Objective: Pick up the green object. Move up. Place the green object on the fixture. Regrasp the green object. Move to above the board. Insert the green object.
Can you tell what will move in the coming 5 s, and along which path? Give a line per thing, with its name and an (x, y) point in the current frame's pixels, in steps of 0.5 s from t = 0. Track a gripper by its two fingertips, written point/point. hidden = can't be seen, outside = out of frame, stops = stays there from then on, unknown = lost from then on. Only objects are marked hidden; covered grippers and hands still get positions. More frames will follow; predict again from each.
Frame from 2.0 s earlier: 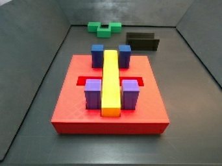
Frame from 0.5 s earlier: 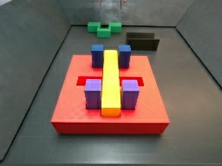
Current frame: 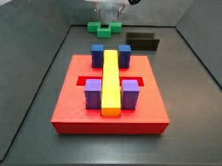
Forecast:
green arch-shaped block: (104, 29) (104, 29) (104, 29) (104, 29) (104, 29) (104, 29) (103, 29) (103, 29) (104, 29) (103, 23) (102, 17)
gripper: (118, 18)/(99, 17) (115, 27)/(97, 25) (112, 29)/(95, 28) (110, 34)/(93, 32) (110, 34)/(93, 32) (110, 34)/(93, 32) (106, 33)/(98, 33) (106, 34)/(98, 33) (107, 33)/(99, 33) (106, 30)/(98, 29) (105, 22)/(97, 22)

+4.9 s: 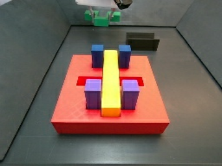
green arch-shaped block: (102, 18) (103, 14) (105, 7) (110, 2) (115, 1) (122, 5) (131, 7) (140, 10) (147, 14) (155, 19) (156, 24)
gripper: (105, 22)/(97, 22) (105, 22)/(97, 21) (109, 11)/(100, 10) (114, 2)/(105, 2) outside (126, 2)/(116, 4) (136, 3)/(126, 5) (147, 6)/(136, 8) (154, 7)/(143, 9) (161, 14)/(150, 16) (164, 21)/(153, 22)

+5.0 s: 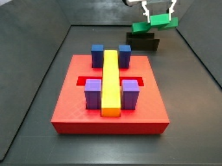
green arch-shaped block: (156, 24) (154, 27) (151, 26) (146, 30) (146, 30) (146, 30) (145, 31) (145, 33) stops
gripper: (164, 21)/(153, 22) (163, 25)/(152, 27) (159, 22)/(148, 24) (154, 27)/(143, 28) (152, 28)/(141, 29) (151, 30)/(141, 31) (152, 29)/(141, 30) (151, 31)/(141, 32) (154, 34)/(143, 34) (154, 32)/(144, 33) (154, 30)/(144, 31)

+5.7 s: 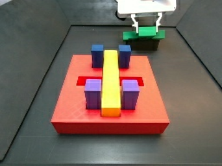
gripper: (152, 32)/(141, 33) (155, 33)/(136, 34) (161, 20)/(137, 21) (168, 9)/(143, 8) (172, 10)/(147, 7) (175, 11)/(149, 8) (173, 10)/(146, 7) (171, 11)/(144, 5) (173, 18)/(147, 10) (168, 26)/(143, 21) (162, 30)/(140, 28)

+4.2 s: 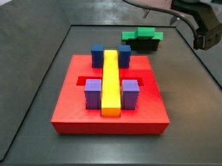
green arch-shaped block: (143, 34) (143, 34) (143, 34) (143, 34) (143, 34) (142, 33) (143, 32) (141, 32) (139, 32) hidden hidden
gripper: (170, 23)/(145, 16) (167, 27)/(143, 23) (160, 30)/(138, 29) (158, 30)/(137, 28) (156, 33)/(135, 30) (149, 34)/(139, 33) (149, 34)/(140, 32) (148, 34)/(139, 32) (147, 32)/(137, 31) outside outside

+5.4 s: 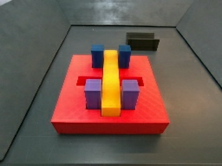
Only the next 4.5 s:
green arch-shaped block: hidden hidden (114, 0) (121, 1) (129, 16) (127, 39) (117, 46) (113, 49) (115, 49) (114, 47)
gripper: outside outside outside outside outside (139, 30)/(119, 28) (123, 38)/(104, 35) (126, 36)/(107, 33) (125, 37)/(108, 34) (124, 35)/(106, 33)

